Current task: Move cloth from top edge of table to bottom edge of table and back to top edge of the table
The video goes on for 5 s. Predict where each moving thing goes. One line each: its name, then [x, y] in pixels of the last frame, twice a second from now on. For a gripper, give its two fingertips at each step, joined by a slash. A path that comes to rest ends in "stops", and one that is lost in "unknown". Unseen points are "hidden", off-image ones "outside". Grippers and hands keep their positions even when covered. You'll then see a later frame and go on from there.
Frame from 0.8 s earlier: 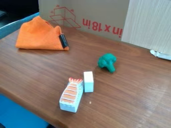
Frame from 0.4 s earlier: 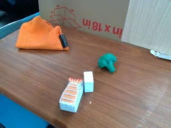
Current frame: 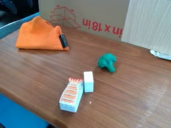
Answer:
folded orange cloth: [41, 36] [41, 36] [41, 36] [41, 37] [41, 43] [35, 52] [32, 53] [30, 55] [35, 42] [41, 33] [44, 34]
black robot gripper: [15, 13]/[31, 7] [21, 23]/[38, 19] [26, 33]/[42, 30] [29, 41]/[44, 39] [28, 47]/[44, 45] [21, 55]/[38, 53] [18, 56]/[35, 54] [15, 57]/[32, 55] [20, 45]/[36, 43] [26, 37]/[41, 34] [30, 39]/[45, 35]

